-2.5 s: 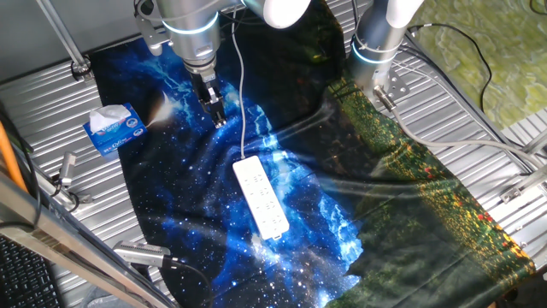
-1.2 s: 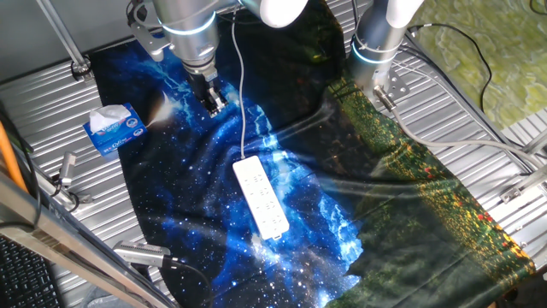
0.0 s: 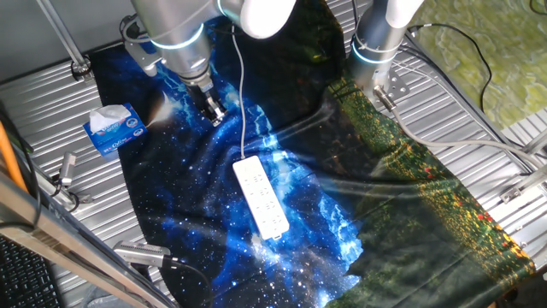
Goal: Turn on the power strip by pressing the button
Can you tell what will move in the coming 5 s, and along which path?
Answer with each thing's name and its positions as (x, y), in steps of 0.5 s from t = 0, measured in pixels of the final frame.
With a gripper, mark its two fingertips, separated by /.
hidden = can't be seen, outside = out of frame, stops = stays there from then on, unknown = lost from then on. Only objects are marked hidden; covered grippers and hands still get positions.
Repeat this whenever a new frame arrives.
gripper: (216, 123)/(216, 123) (217, 123)/(217, 123) (217, 122)/(217, 122) (217, 123)/(217, 123) (216, 123)/(216, 123) (230, 133)/(230, 133) (241, 158)/(241, 158) (243, 161)/(243, 161) (246, 166)/(246, 166) (247, 168)/(247, 168) (250, 168)/(250, 168)

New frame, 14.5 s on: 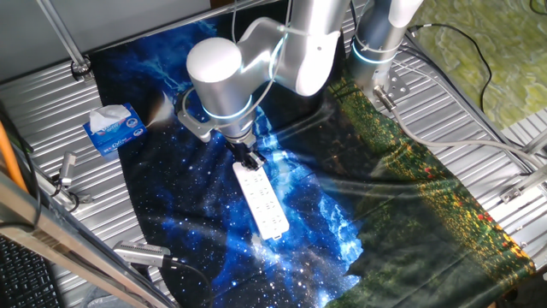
gripper: (251, 168)/(251, 168) (251, 166)/(251, 166) (250, 162)/(247, 160) (252, 166)/(239, 154) (251, 166)/(239, 153) (251, 166)/(239, 153) (251, 166)/(239, 153) (251, 165)/(239, 153) (243, 162)/(234, 151) stops

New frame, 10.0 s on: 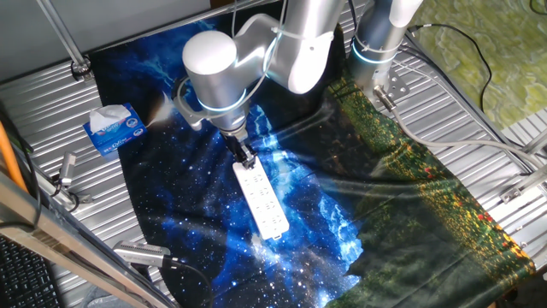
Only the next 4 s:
gripper: (248, 167)/(240, 158) (248, 168)/(240, 159) (248, 165)/(240, 155) (248, 165)/(240, 156) (248, 161)/(241, 152) (245, 153)/(245, 153) (251, 149)/(251, 149) stops

